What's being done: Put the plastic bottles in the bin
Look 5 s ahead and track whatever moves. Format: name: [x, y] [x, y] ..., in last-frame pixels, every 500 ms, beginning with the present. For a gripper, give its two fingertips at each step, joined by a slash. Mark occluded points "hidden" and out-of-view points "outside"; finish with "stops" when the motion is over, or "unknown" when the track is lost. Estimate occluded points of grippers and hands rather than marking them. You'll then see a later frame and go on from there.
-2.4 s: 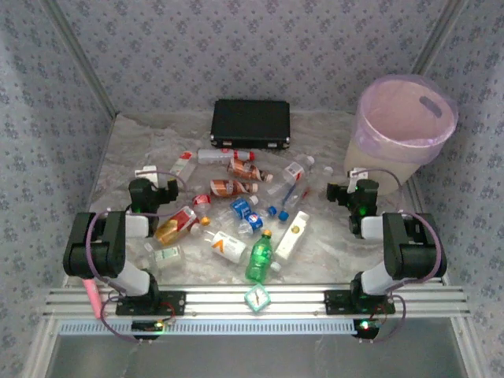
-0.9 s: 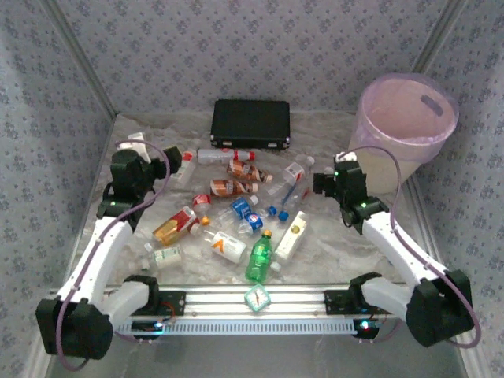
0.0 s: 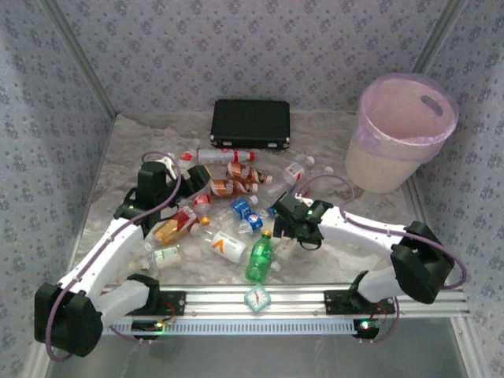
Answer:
bottle with cream label: [290, 239] [297, 240] [310, 205] [339, 177] [368, 148] [391, 126] hidden hidden hidden hidden hidden
bin with pink liner: [398, 134] [398, 134] [398, 134] [398, 134] [398, 134] [397, 136] [390, 145] [382, 155] [378, 161] stops
robot's left gripper: [189, 185]/[207, 173] [192, 185]/[210, 173] [197, 180]/[214, 168] [200, 179]/[217, 166] [198, 177]/[215, 165] [196, 179]/[215, 168] [160, 191]/[184, 181] [150, 187]/[175, 179] [163, 166]/[185, 165] [173, 169]/[193, 170] [177, 173]/[188, 174]
robot's right gripper: [281, 231]/[308, 236] [288, 235]/[305, 238] [303, 193]/[319, 195] [373, 99]/[389, 106] [408, 88]/[423, 95] [389, 118]/[403, 124] [364, 147]/[378, 153] [356, 152]/[380, 161] [371, 139]/[403, 152] [359, 137]/[388, 149] [350, 141]/[377, 152]

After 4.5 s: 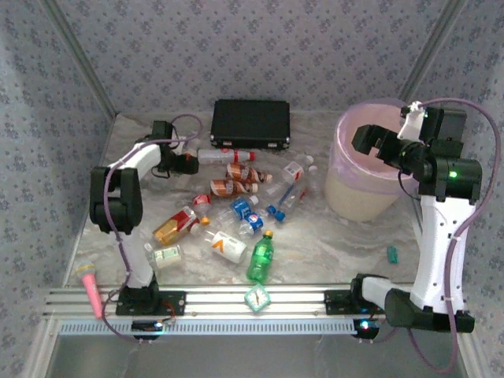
bottle with red and white label: [184, 167] [189, 165] [220, 162] [247, 168] [251, 164] [261, 160] [313, 154] [365, 148] [381, 155] [380, 166] hidden
robot's left gripper: [173, 169]/[193, 170] [177, 173]/[188, 174] [189, 150]/[201, 151] [243, 175]/[252, 177] [246, 170]/[255, 172] [237, 166]/[258, 171] [198, 169]/[225, 172] [190, 174]/[214, 167] [171, 188]/[198, 187] [154, 215]/[185, 211] [155, 235]/[184, 224]
robot's right gripper: [359, 137]/[388, 149] [349, 141]/[377, 152] [284, 142]/[307, 143] [250, 136]/[270, 139] [249, 134]/[263, 137] [252, 129]/[261, 131] [345, 71]/[358, 74] [399, 95]/[413, 100] [388, 135]/[400, 140] [372, 147]/[396, 157] [373, 137]/[403, 150]

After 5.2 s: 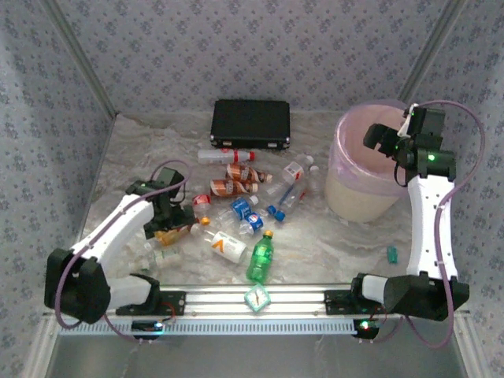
gold and red bottle: [173, 228] [171, 221] [181, 195] [181, 195] [189, 179] [196, 162] [204, 146] [217, 152] [229, 158] [240, 156] [248, 142]
red-label bottle with yellow cap: [202, 203] [202, 199] [214, 188] stops
brown coffee bottle: [232, 188] [233, 186] [245, 180] stops
robot's left gripper: [158, 234]/[187, 224] [157, 221]/[184, 210] [164, 191]/[189, 181] [161, 189]/[187, 191] [166, 192]/[188, 193] [170, 198]/[184, 197] [195, 160]/[208, 157] [225, 165]/[233, 162] [230, 163]/[237, 161] [237, 163]/[244, 162] [232, 163]/[247, 162]
robot's right gripper: [374, 136]/[404, 149] [374, 135]/[405, 148] [374, 135]/[404, 148] [372, 134]/[402, 147] [376, 131]/[406, 144] [375, 130]/[406, 143] [304, 136]/[333, 135] [242, 147]/[267, 144] [226, 142]/[249, 140] [225, 136]/[243, 136] [236, 123]/[251, 123]

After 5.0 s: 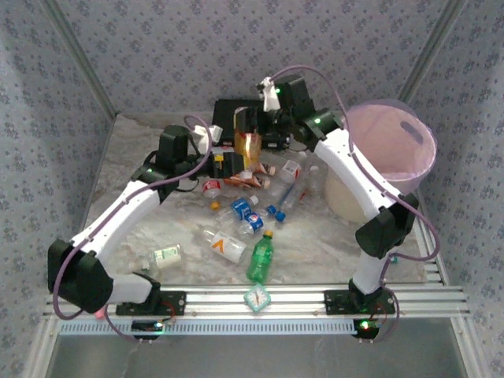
gold and red bottle: [248, 142] [319, 108] [381, 117] [372, 153] [365, 161] stops
clear bottle with pale green label: [160, 259] [160, 259] [160, 259] [160, 259] [159, 257] [154, 245] [147, 241] [143, 245] [139, 238] [133, 234] [127, 220]
robot's left gripper: [231, 163]/[247, 163] [196, 189]/[219, 182] [167, 222]/[192, 207] [163, 251]/[184, 231] [165, 263]/[179, 239] [168, 268]/[178, 241] [170, 269]/[179, 242] [160, 262]/[171, 236] [155, 208]/[180, 194] [138, 245]/[160, 224] [141, 246]/[160, 224]
robot's right gripper: [237, 122]/[252, 122] [312, 85]/[330, 88] [386, 91]/[406, 99] [369, 141]/[385, 147] [363, 139]/[391, 151] [362, 123]/[391, 134] [362, 125]/[391, 136] [361, 126]/[390, 136] [360, 125]/[389, 134] [362, 122]/[391, 132] [365, 120]/[394, 130]

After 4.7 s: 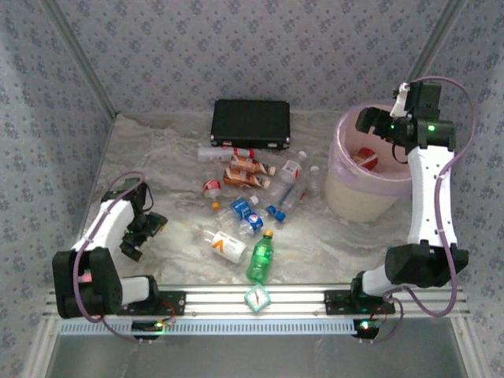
clear bottle with pale green label: [130, 232] [125, 211] [123, 202] [125, 199] [127, 196] [127, 192] [169, 168] [210, 148] [242, 147] [243, 145] [250, 133]
robot's left gripper: [141, 256]/[159, 232] [141, 229]/[162, 209] [133, 216]/[147, 192] [141, 214]/[142, 189] [147, 211]/[146, 193] [147, 204]/[148, 194] [174, 176]/[182, 169] [218, 171]/[225, 168] [238, 175]/[245, 176] [240, 173]/[246, 174] [236, 166]/[251, 168]
robot's right gripper: [363, 122]/[392, 132] [365, 120]/[394, 130] [365, 119]/[394, 129] [366, 119]/[396, 128] [367, 120]/[396, 129] [367, 120]/[397, 129] [323, 123]/[350, 127] [251, 134]/[274, 135] [235, 137]/[257, 141] [237, 135]/[254, 140] [243, 128]/[254, 133]

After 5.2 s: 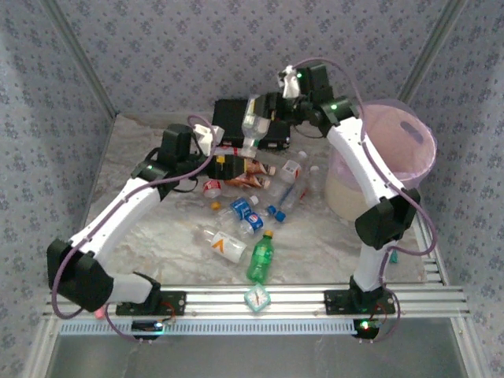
clear bottle with pale green label: [254, 125] [363, 102] [381, 136] [374, 161] [367, 165] [366, 165] [366, 165] hidden hidden [366, 165] [366, 165]
white bottle with orange logo: [224, 245] [224, 245] [224, 245] [224, 245] [225, 245] [225, 245] [223, 241] [224, 208] [226, 183] [236, 175] [241, 172]
robot's left gripper: [225, 162]/[245, 165] [200, 180]/[223, 173] [190, 203]/[210, 188] [186, 225]/[203, 206] [195, 248]/[211, 226] [207, 250]/[216, 230] [206, 247]/[214, 231] [206, 203]/[217, 191] [212, 168]/[223, 157] [227, 165]/[236, 153] [226, 165]/[240, 147]
robot's right gripper: [254, 109]/[265, 113] [370, 70]/[386, 76] [382, 131]/[399, 136] [363, 157]/[380, 162] [362, 145]/[392, 155] [361, 136]/[393, 145] [350, 139]/[380, 146] [282, 159]/[306, 154] [245, 182]/[267, 176] [231, 182]/[249, 176] [237, 175]/[250, 171]

